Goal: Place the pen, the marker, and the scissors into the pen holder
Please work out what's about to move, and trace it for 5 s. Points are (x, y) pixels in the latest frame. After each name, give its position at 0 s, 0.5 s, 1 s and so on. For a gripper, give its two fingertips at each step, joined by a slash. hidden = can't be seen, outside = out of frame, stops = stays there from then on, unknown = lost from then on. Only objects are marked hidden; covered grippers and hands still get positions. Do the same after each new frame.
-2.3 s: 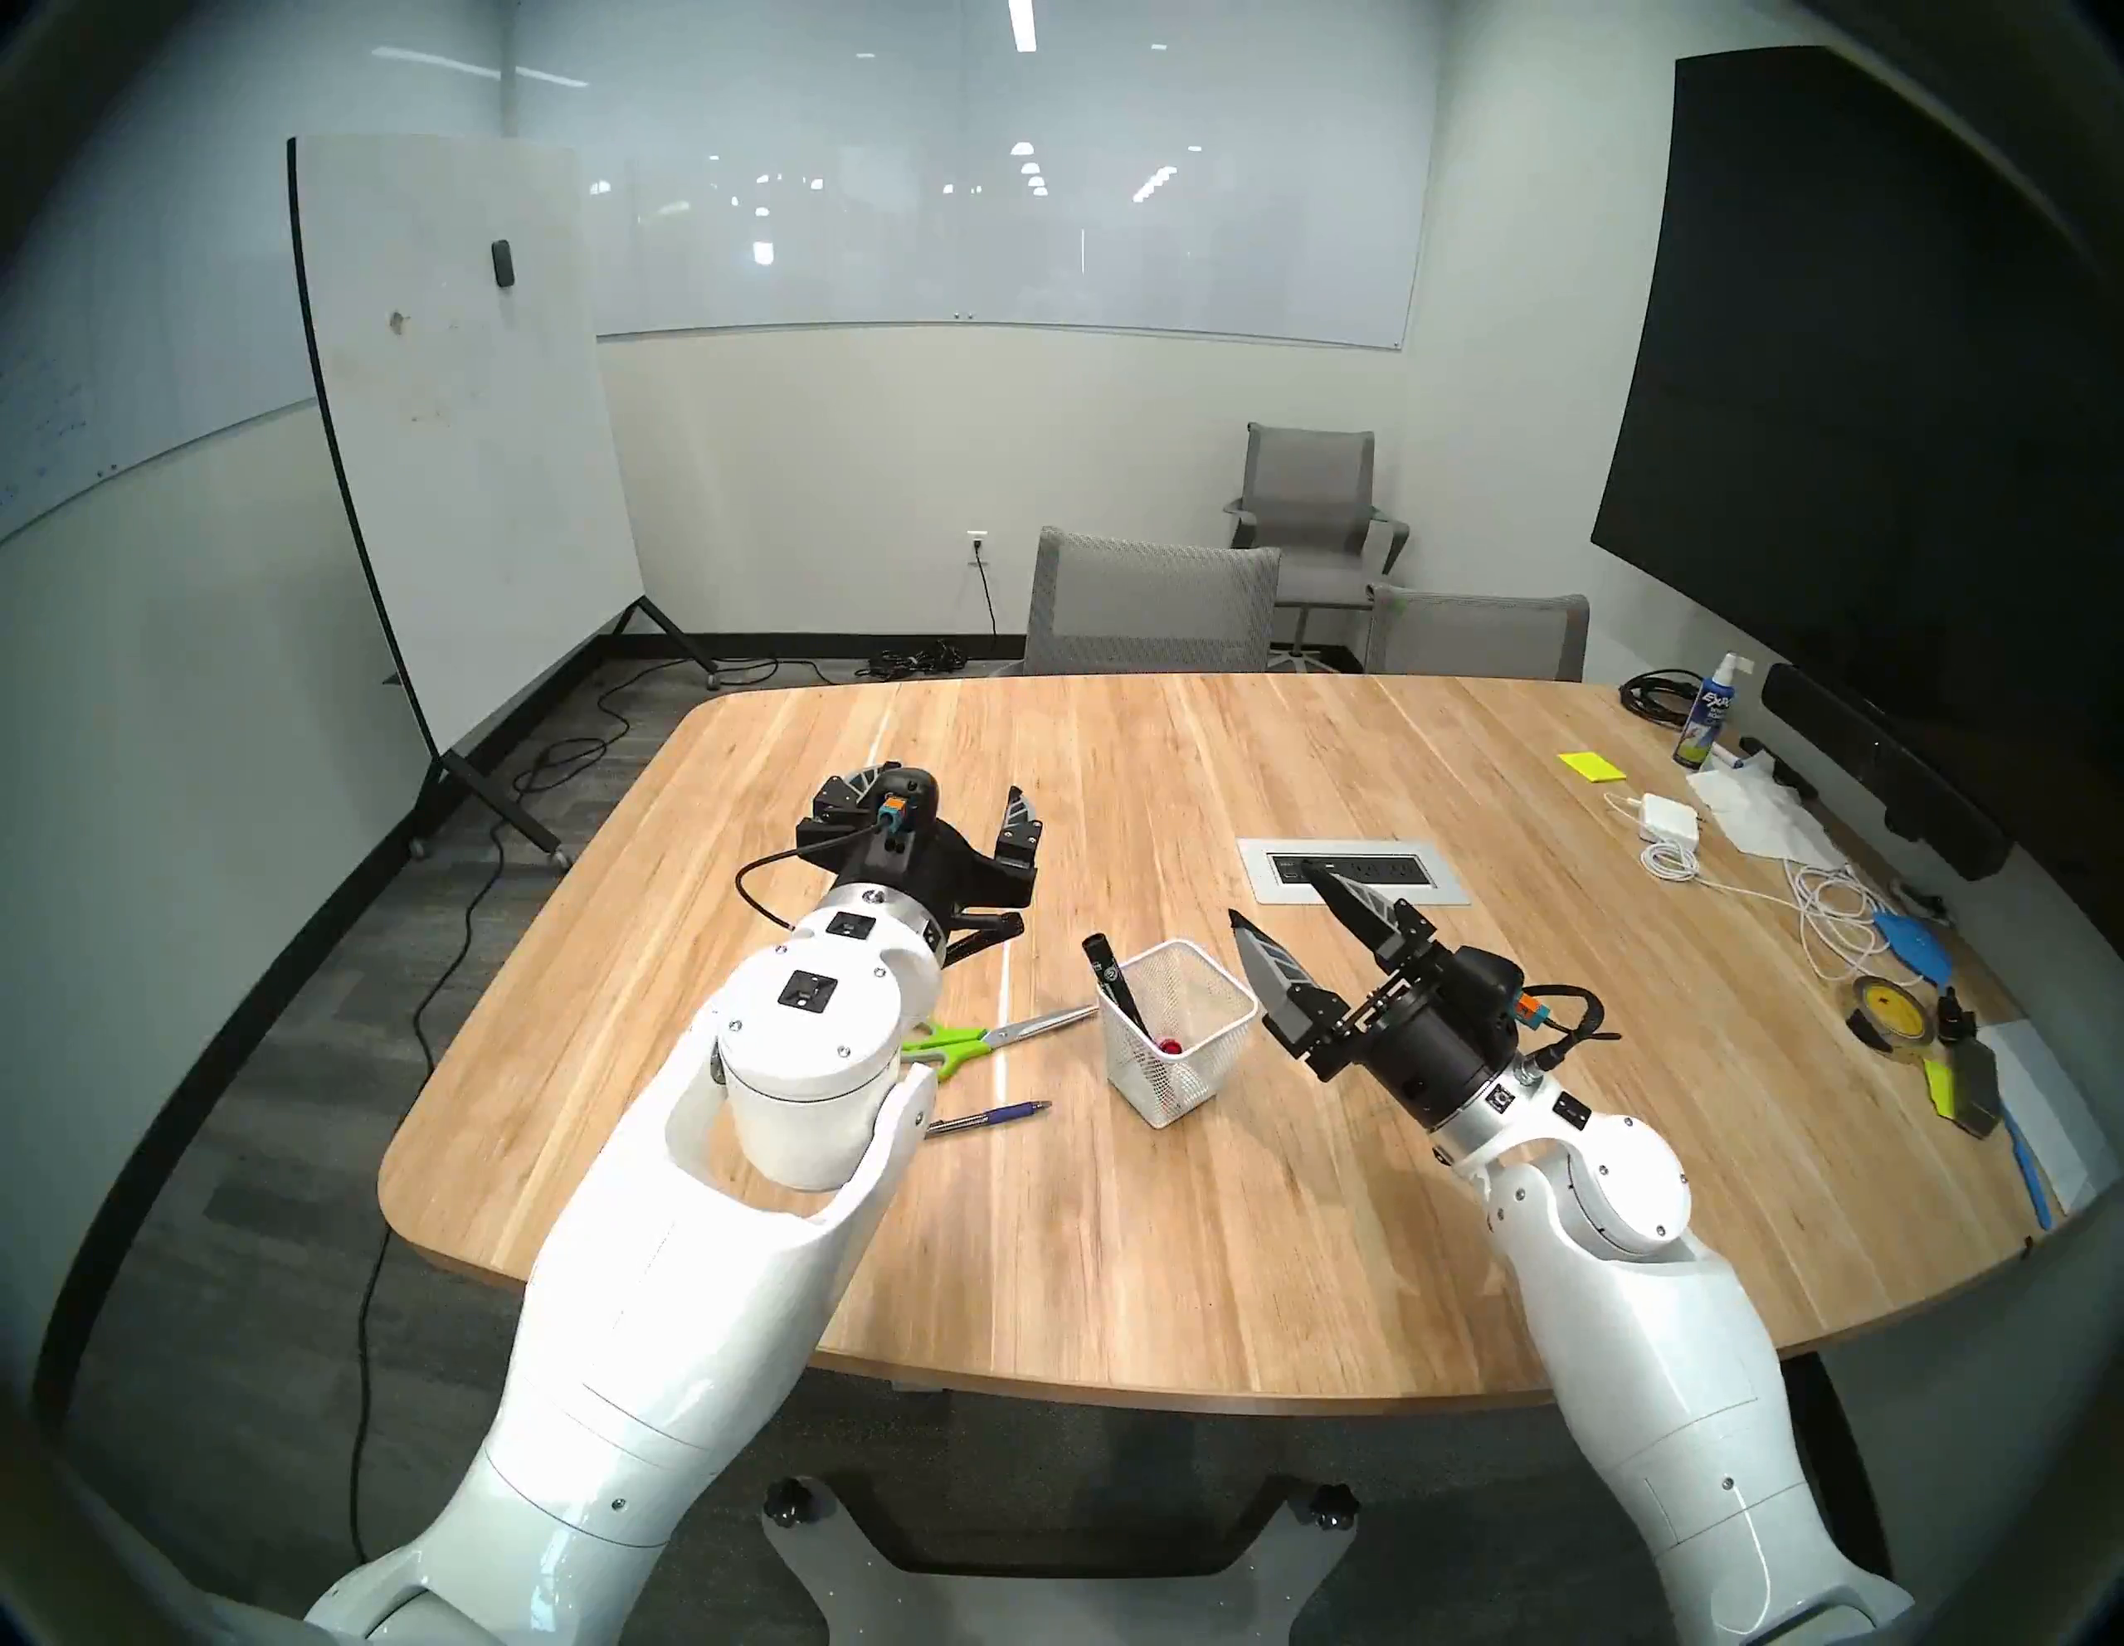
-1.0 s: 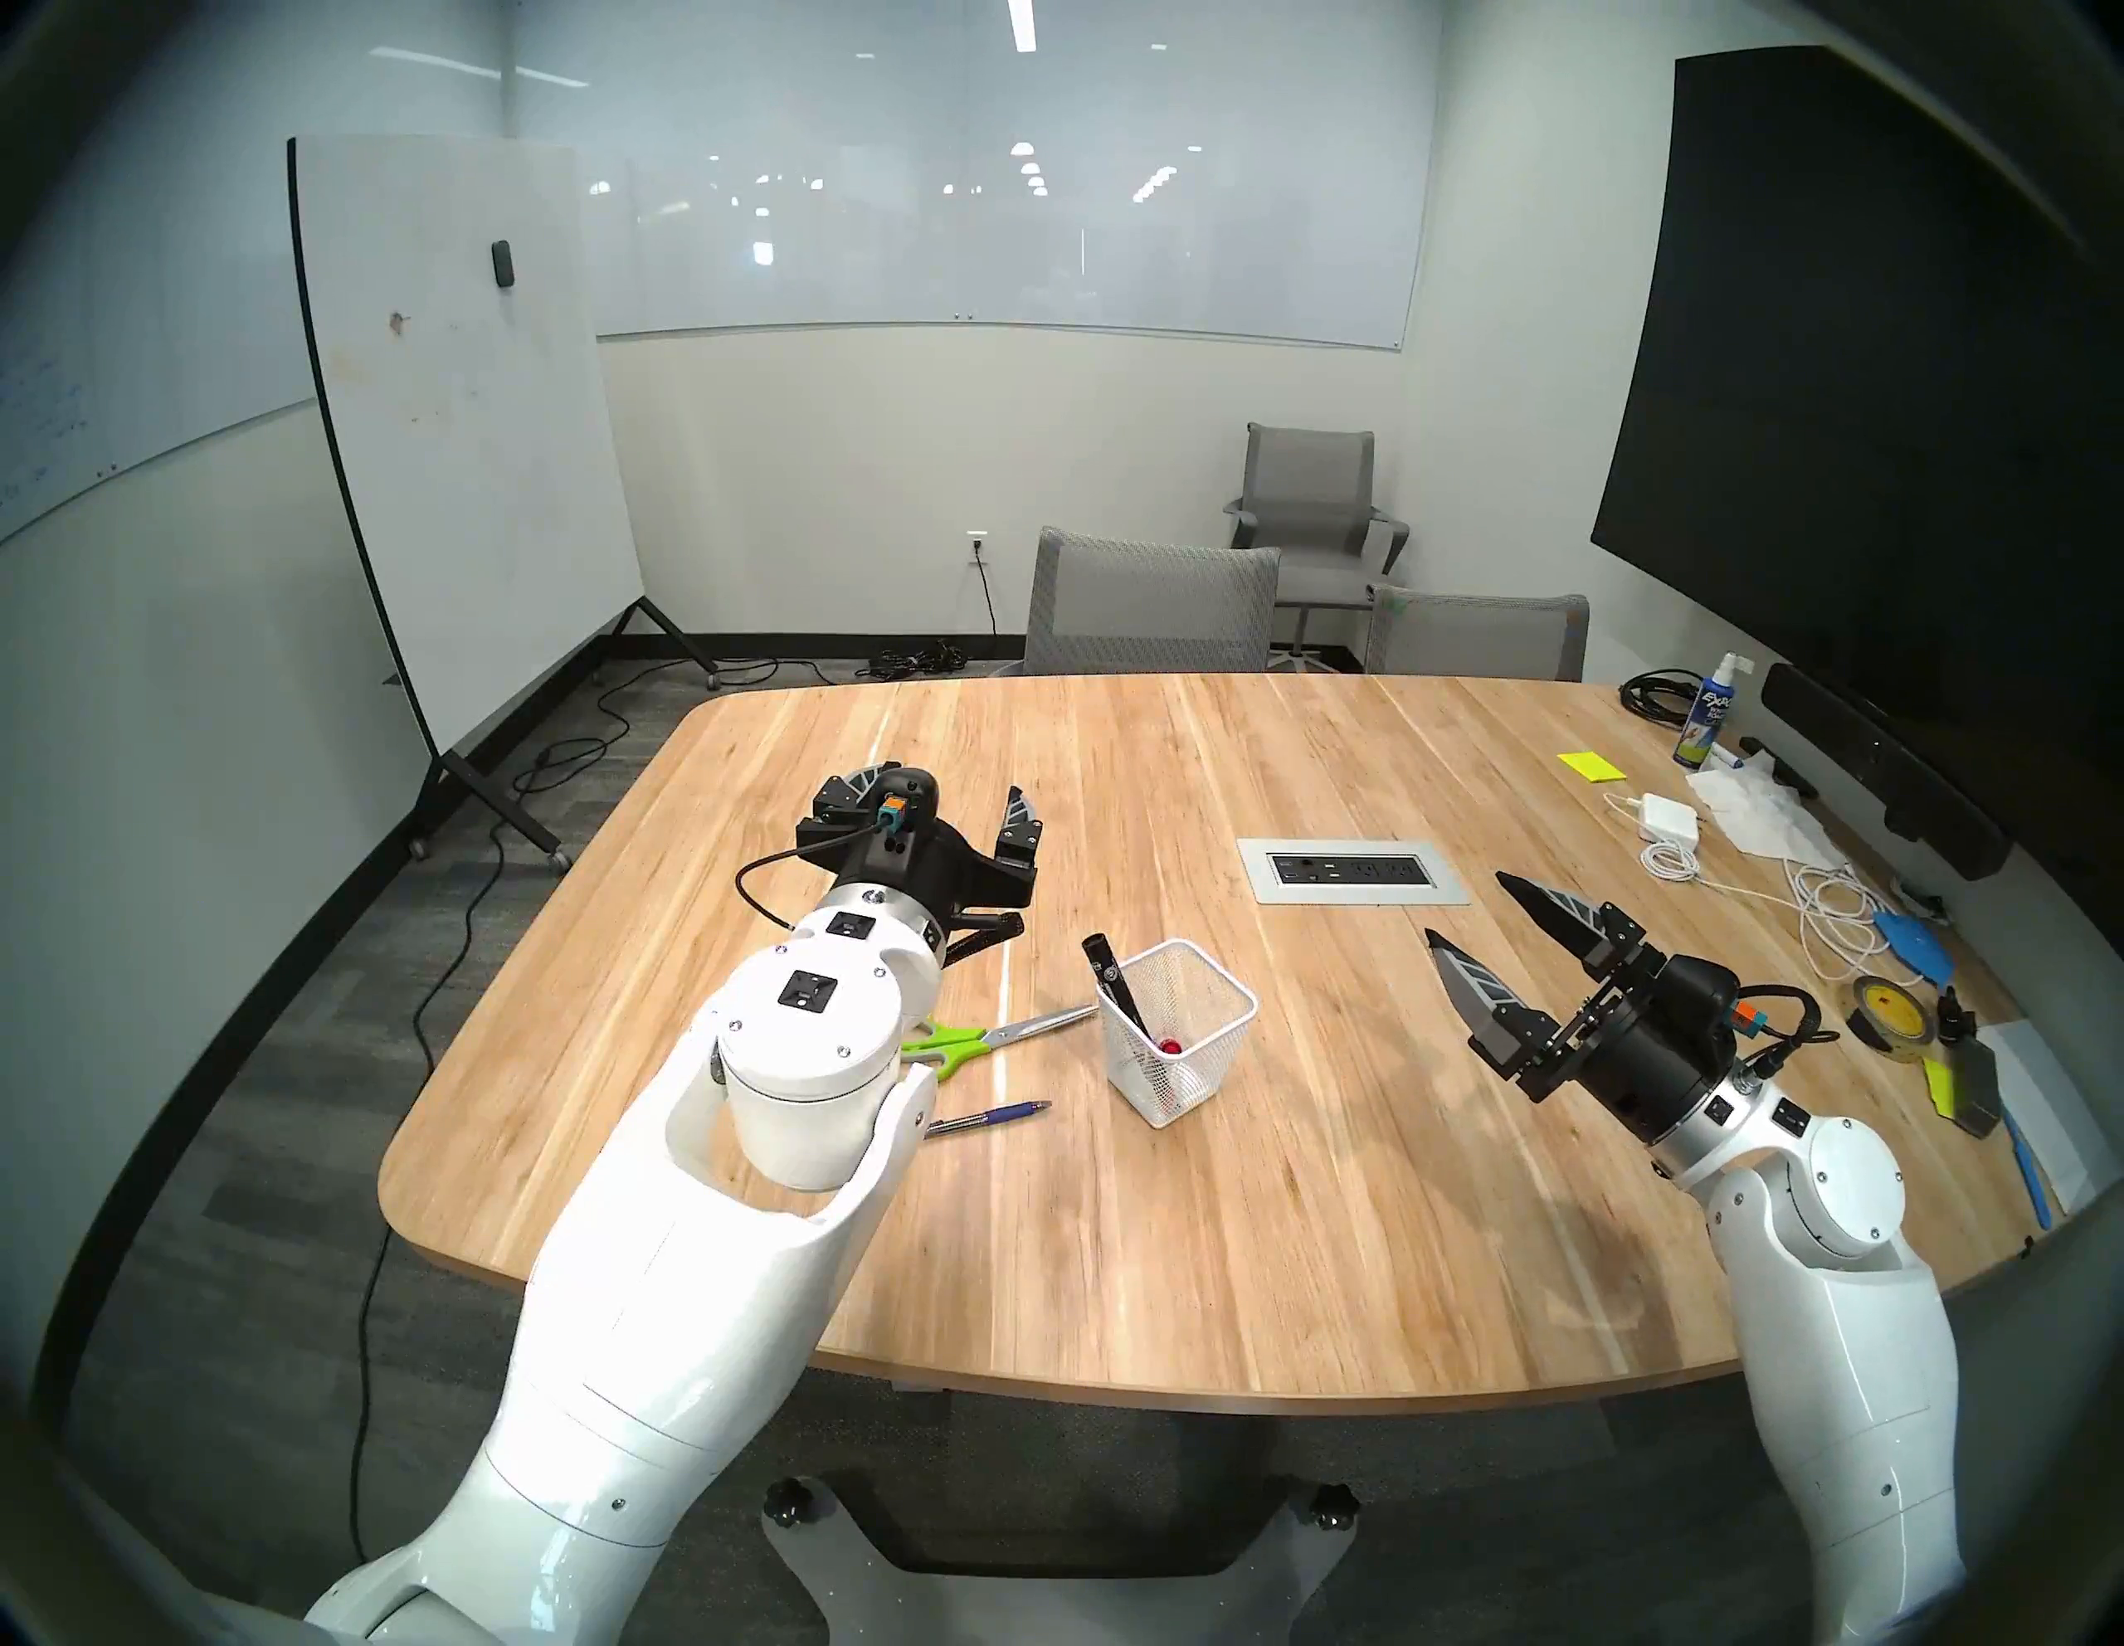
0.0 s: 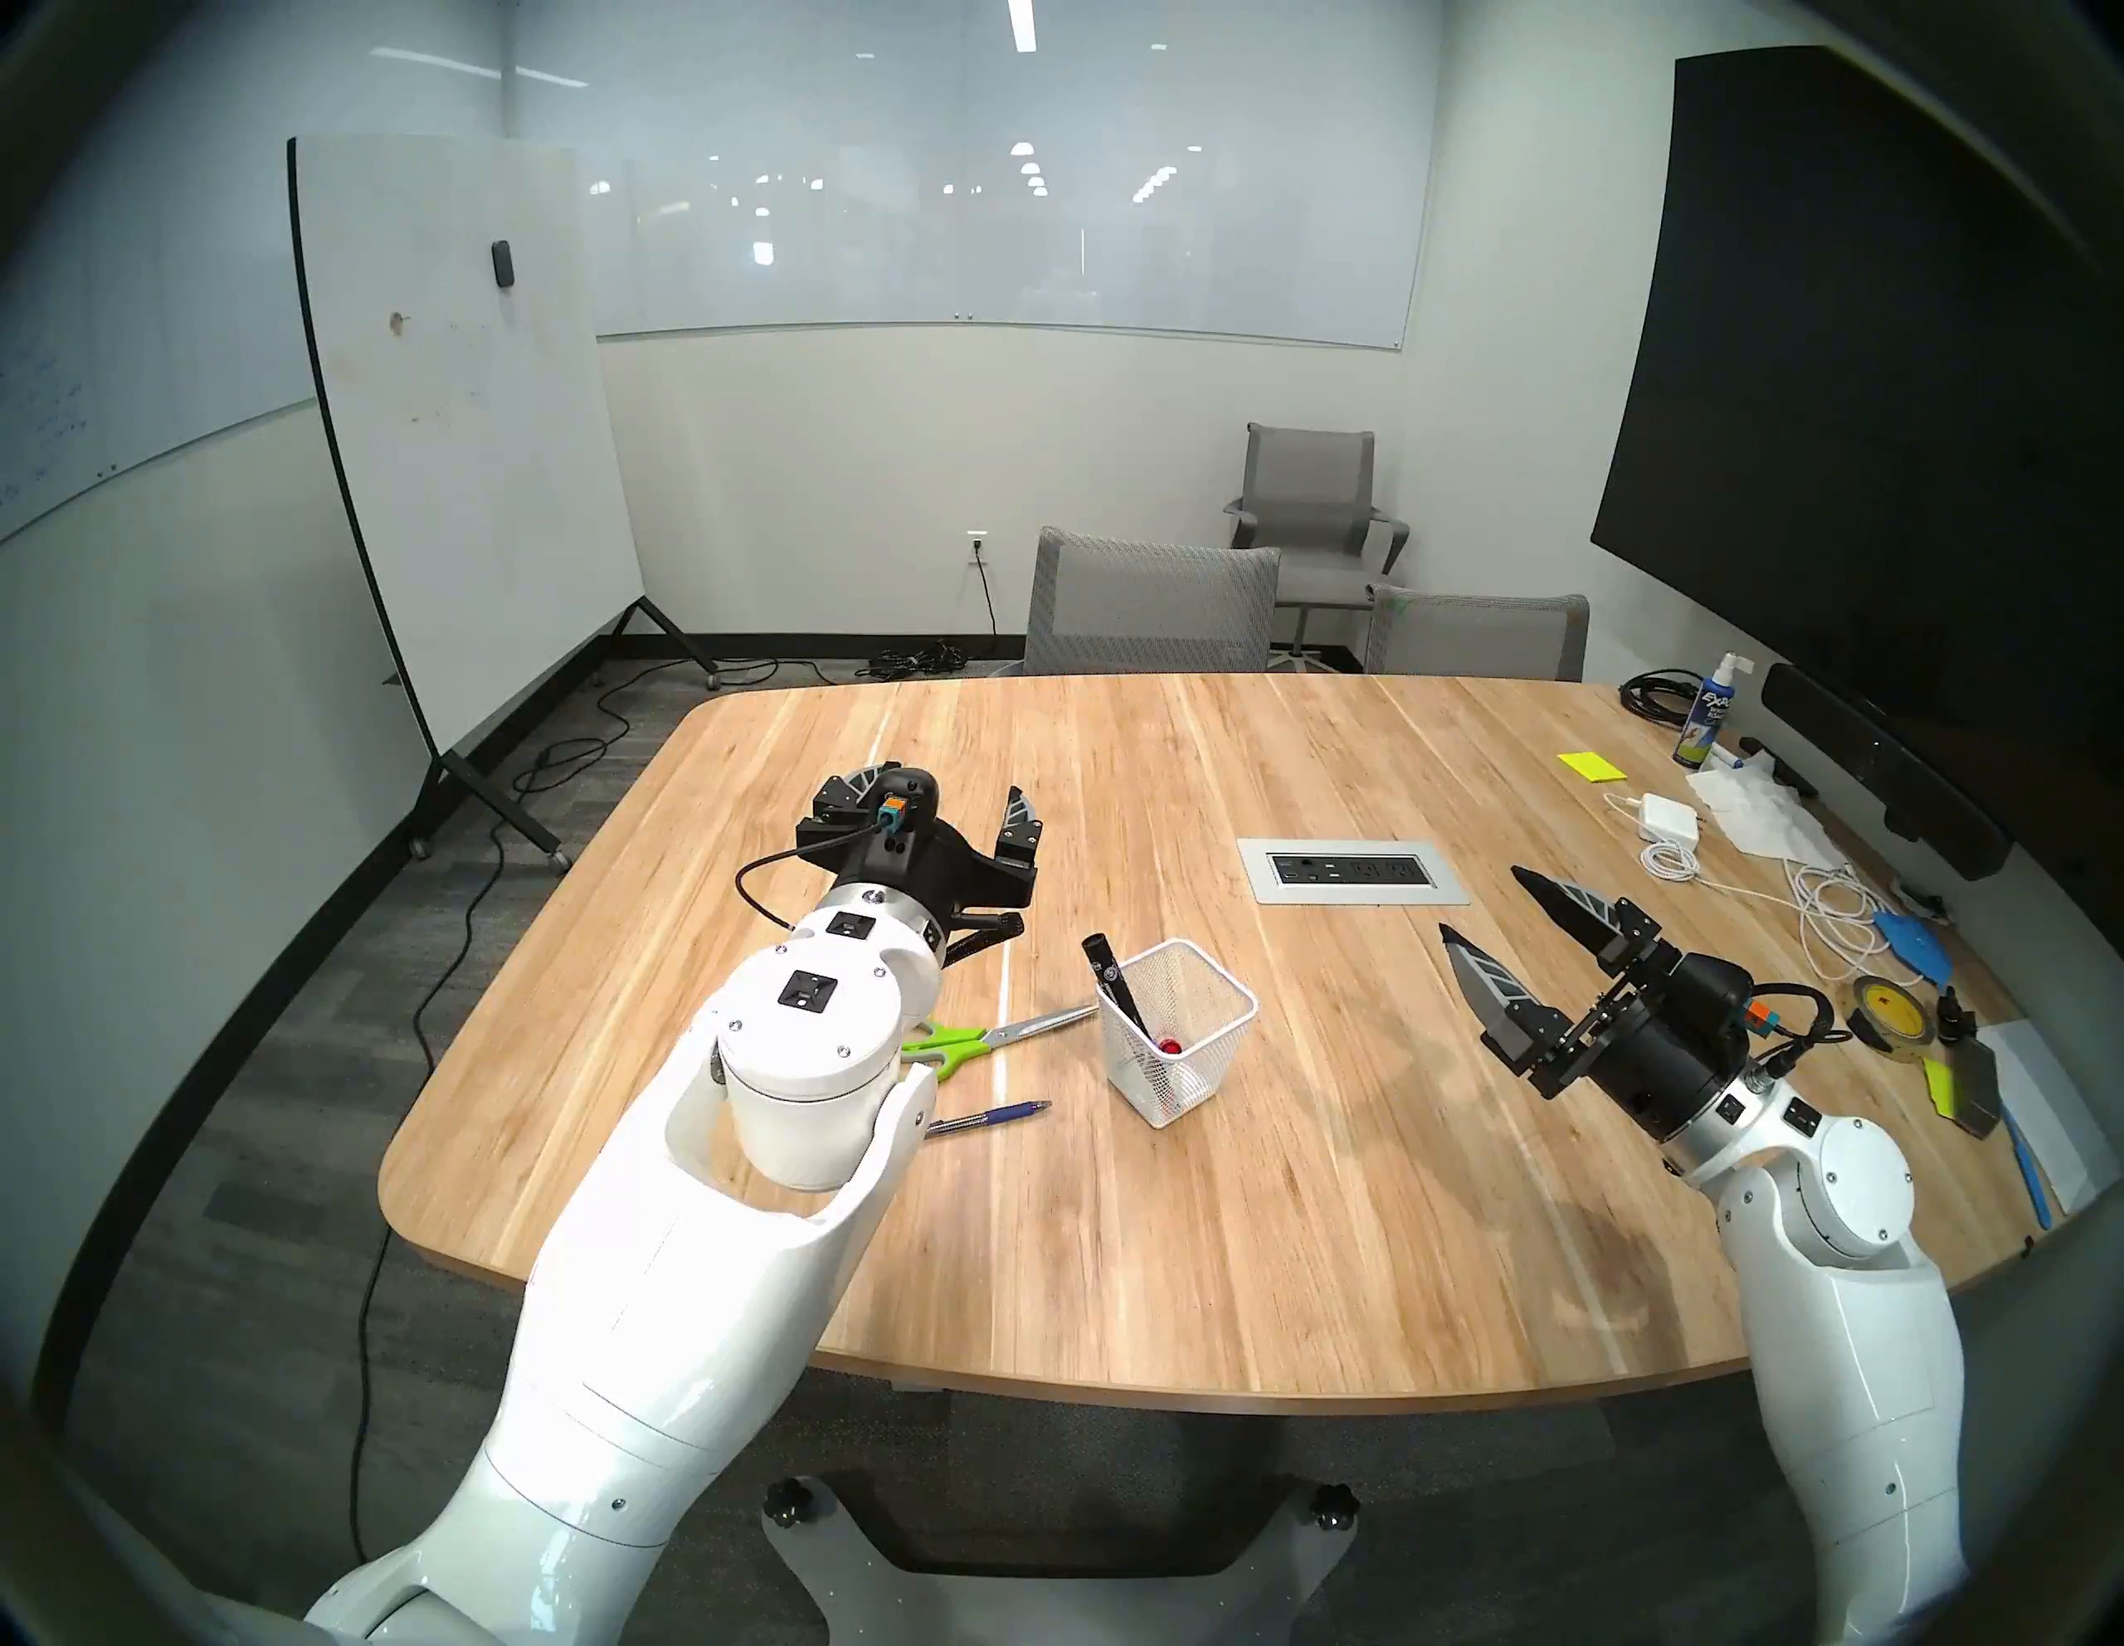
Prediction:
robot's left gripper: (905, 761)/(1013, 783) (904, 761)/(1012, 784) (871, 799)/(978, 824) (844, 825)/(949, 858) (825, 846)/(928, 885) (818, 888)/(918, 932) (816, 912)/(912, 963) (817, 920)/(907, 977) (811, 939)/(892, 999) (803, 938)/(876, 1005) (805, 954)/(864, 1034)

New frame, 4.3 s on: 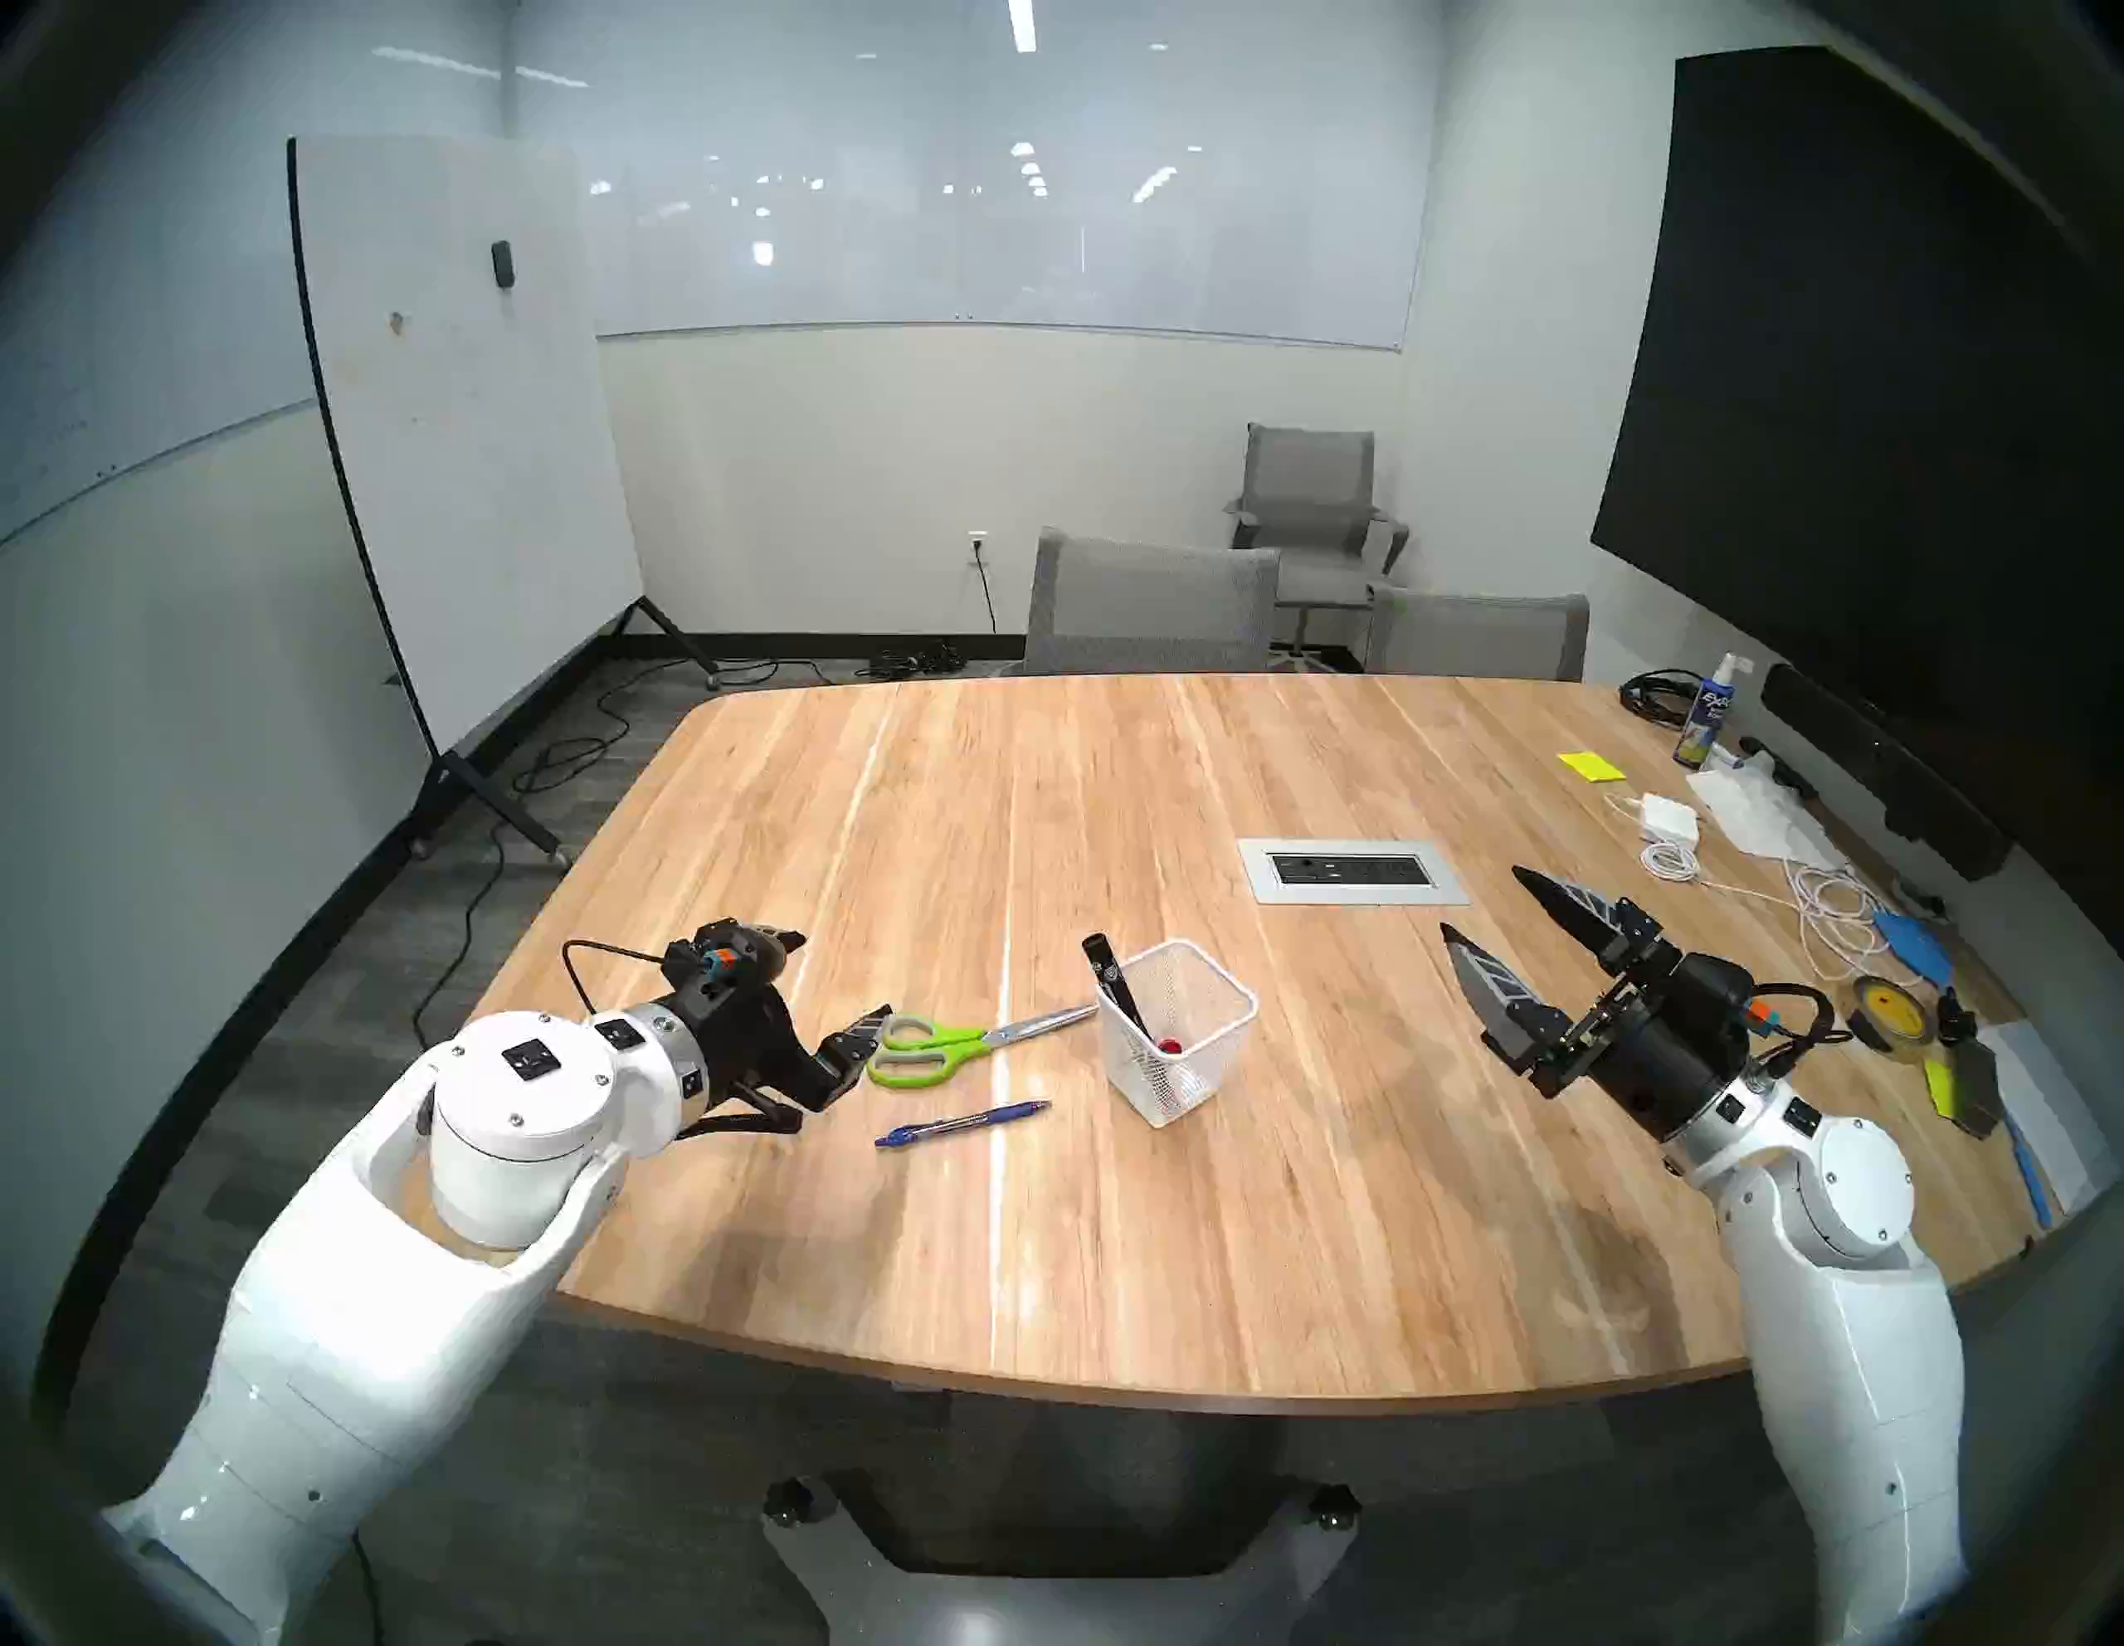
robot's left gripper: (807, 938)/(884, 1002) (804, 945)/(870, 1020) (799, 976)/(849, 1061) (841, 1011)/(880, 1101) (833, 1013)/(874, 1096) (829, 1007)/(871, 1086) (837, 998)/(880, 1077) (852, 1001)/(892, 1082) (852, 1025)/(883, 1112) (873, 1041)/(900, 1132) (889, 1047)/(915, 1137)

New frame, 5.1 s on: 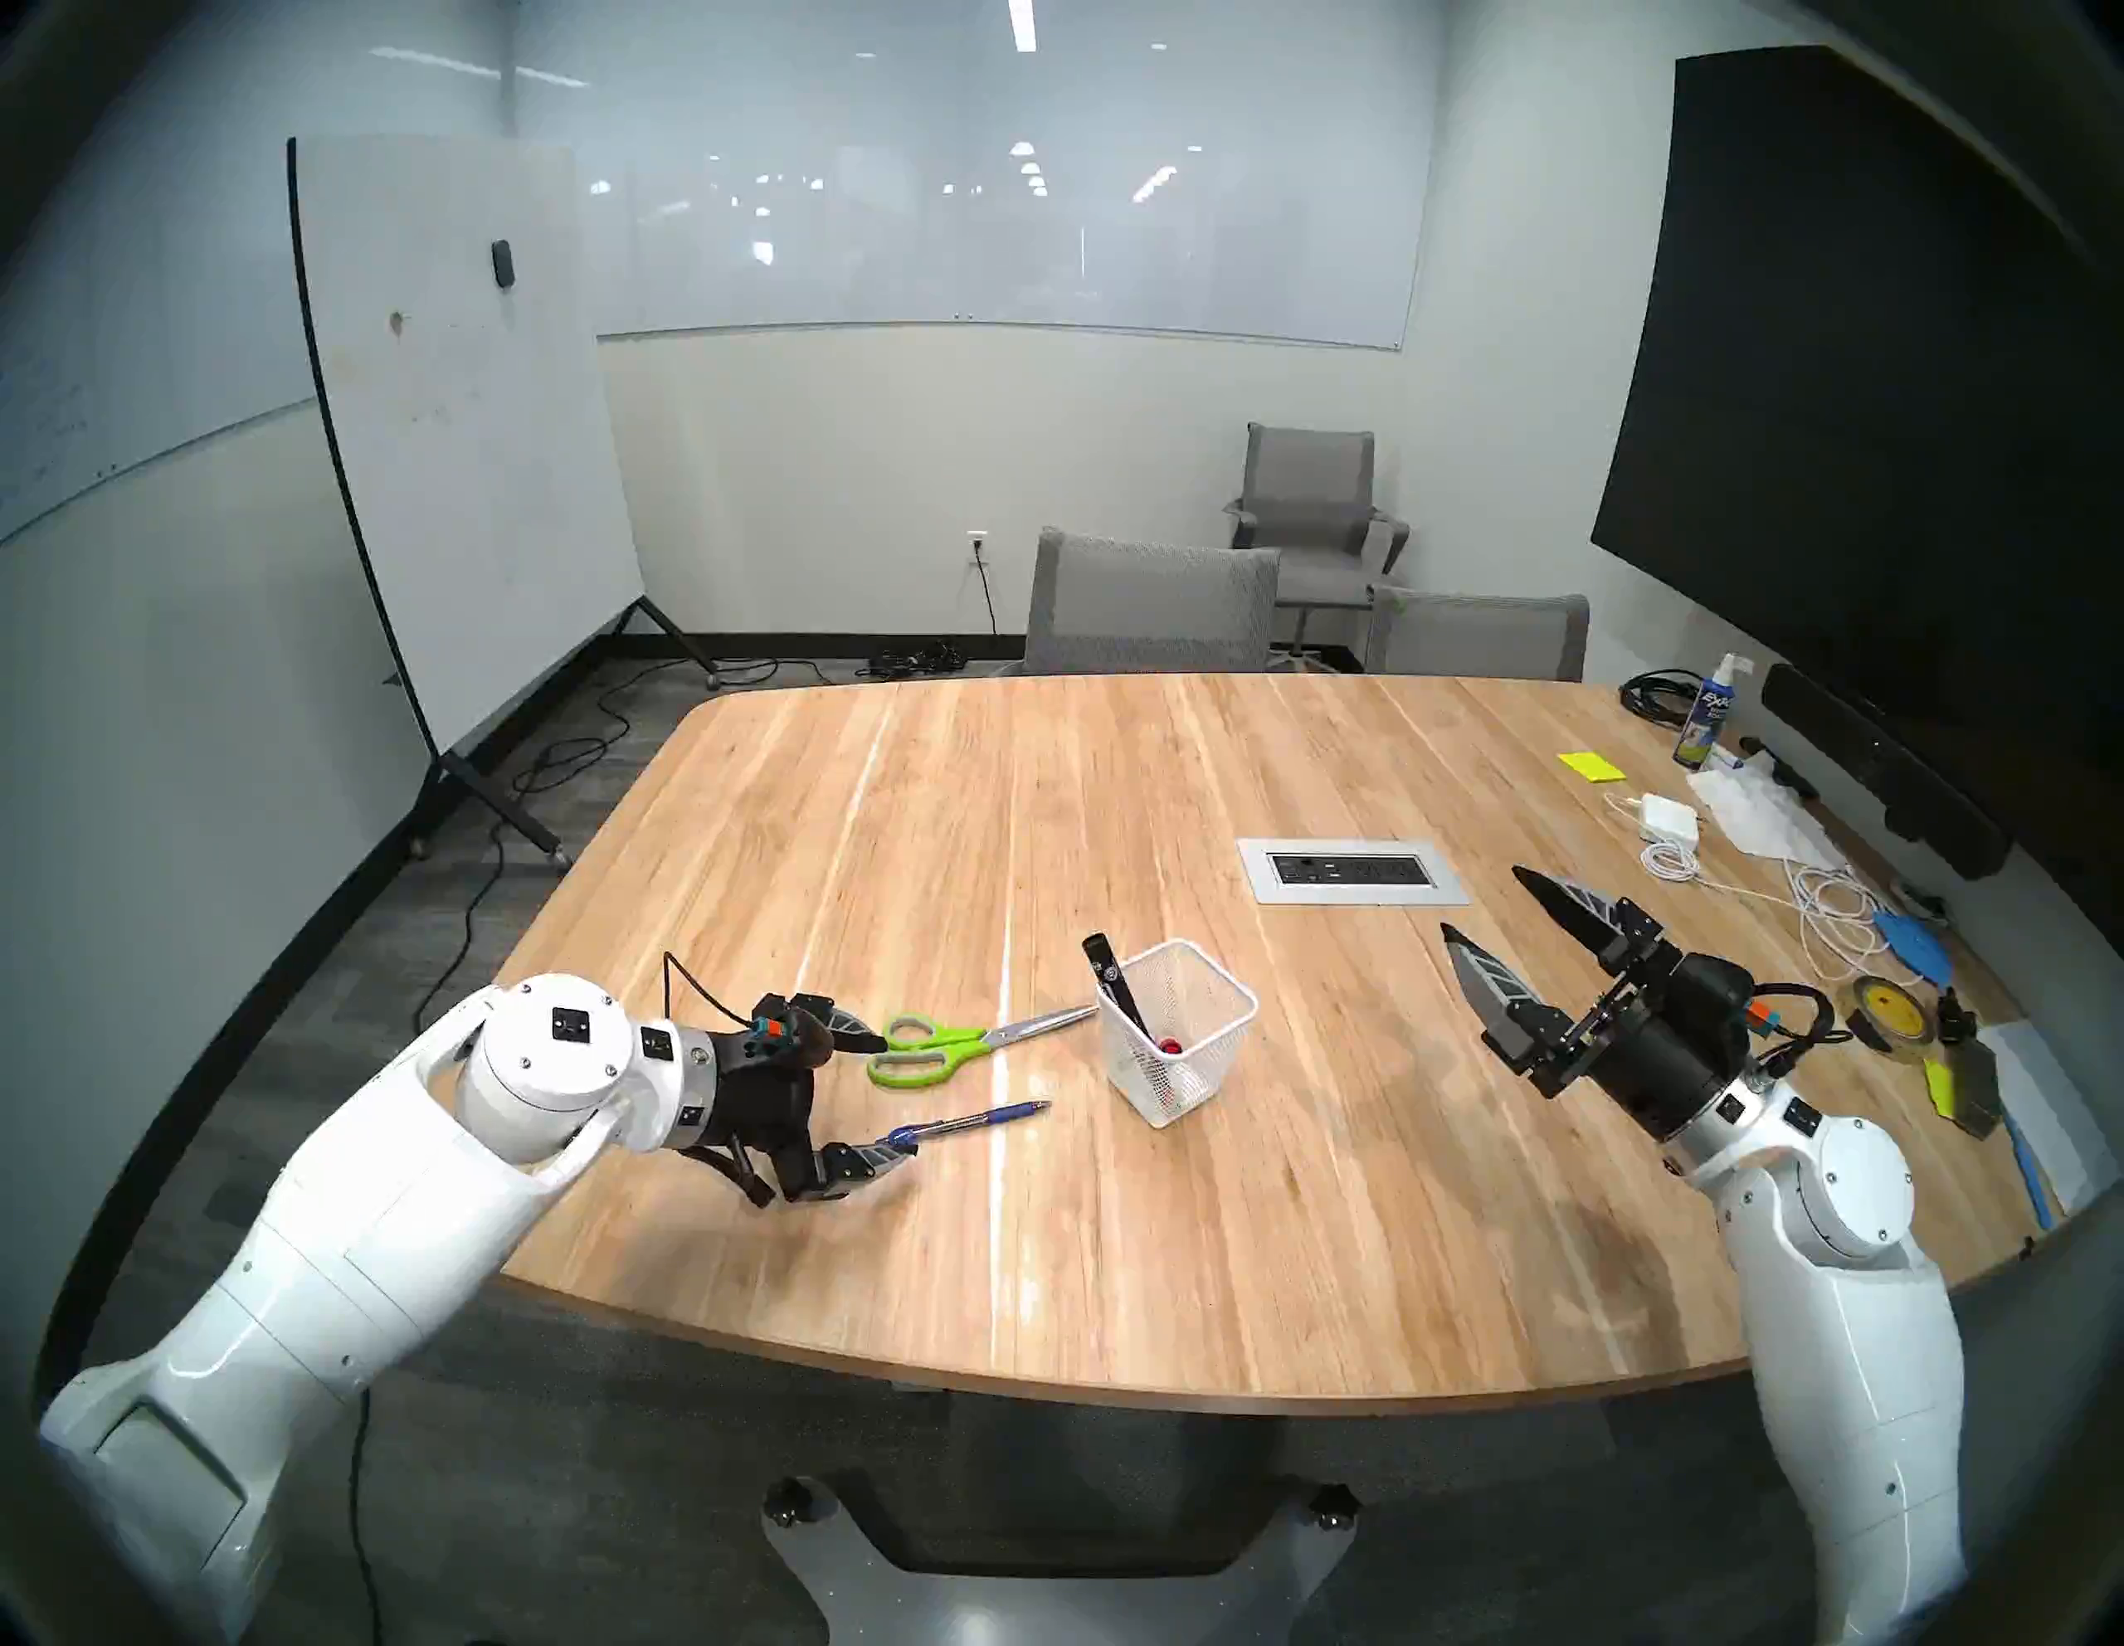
blue pen: (962, 1122) (962, 1122) (962, 1122) (966, 1126) (970, 1129) (977, 1142) (960, 1122) (931, 1062) (913, 997) (936, 981) (977, 983)
robot's left gripper: (892, 1051)/(918, 1142) (912, 1089)/(935, 1186) (910, 1118)/(936, 1213) (924, 1113)/(951, 1204) (934, 1108)/(963, 1194) (948, 1130)/(959, 1165) (934, 1130)/(939, 1146) (902, 1052)/(909, 1065) (883, 999)/(891, 1010) (912, 995)/(922, 1006) (948, 1003)/(958, 1014)

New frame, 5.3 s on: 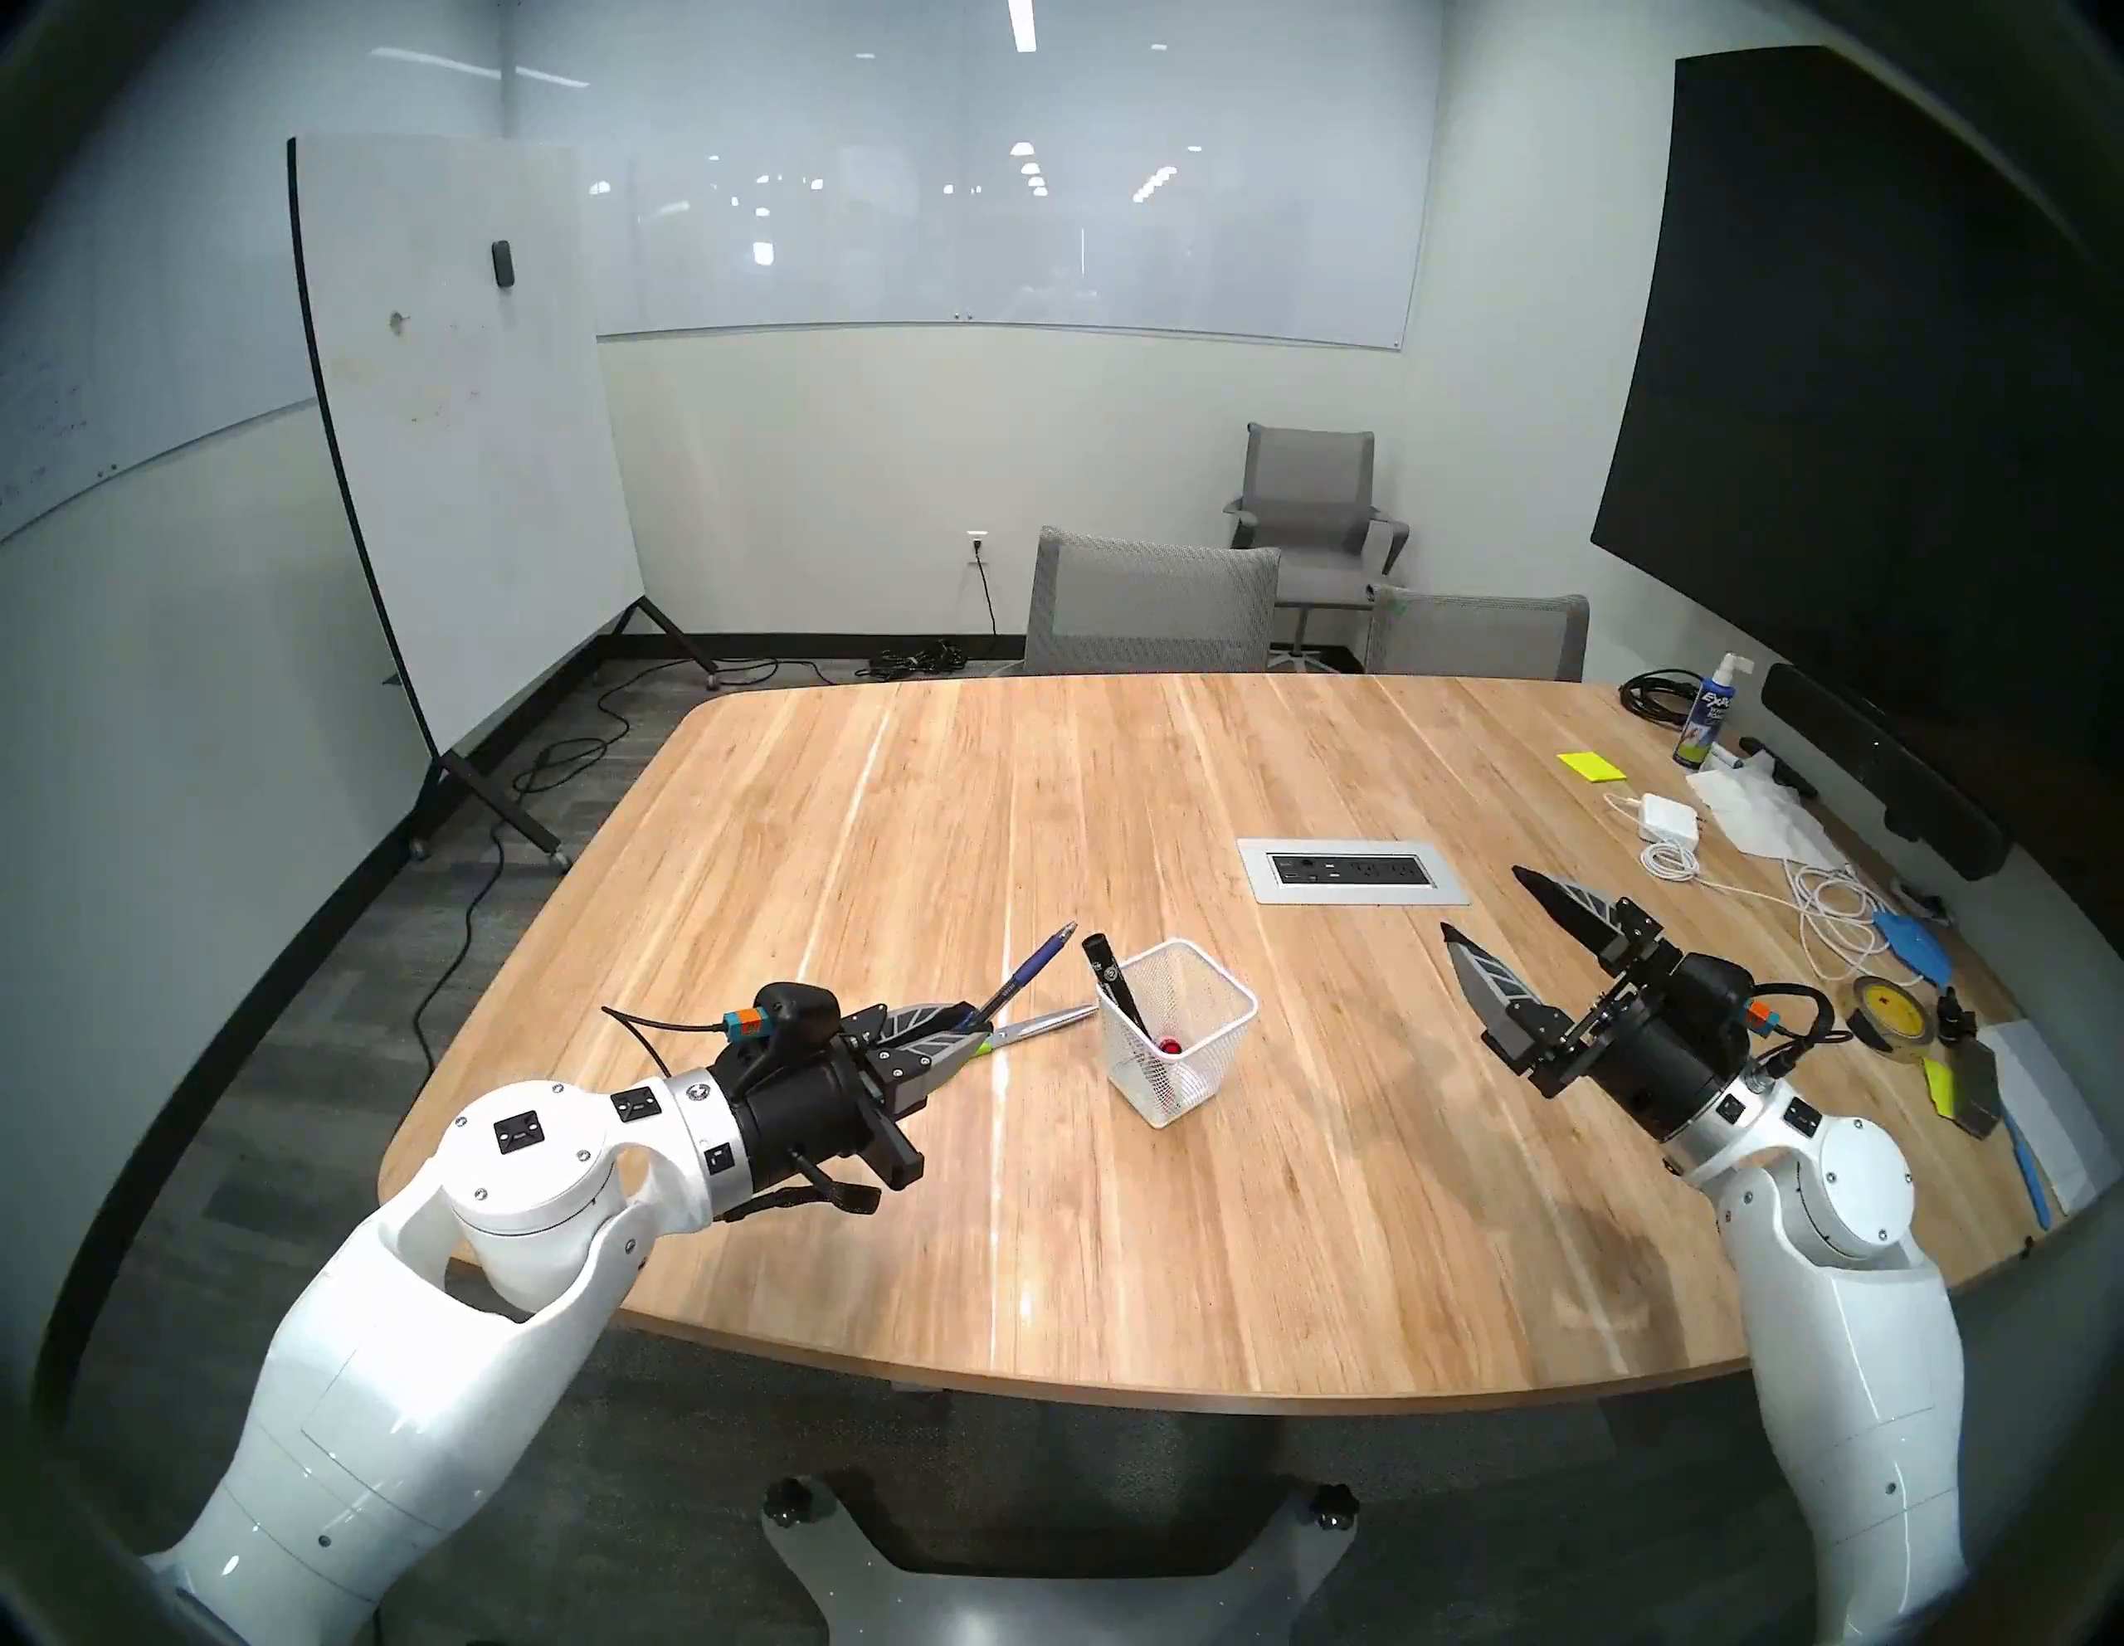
blue pen: (1009, 989) (1020, 972) (1051, 962) (1079, 950) (1110, 951) (1132, 942) (1158, 942) (1172, 939) (1175, 939) (1197, 939) (1209, 939)
robot's left gripper: (984, 1011)/(994, 1021) (997, 987)/(1008, 997) (1037, 985)/(1049, 995) (1054, 968)/(1065, 977) (1096, 968)/(1108, 977) (1115, 956)/(1127, 965) (1141, 961)/(1153, 969) (1149, 957)/(1161, 966) (1154, 957)/(1166, 967) (1170, 961)/(1182, 971) (1186, 963)/(1198, 973)

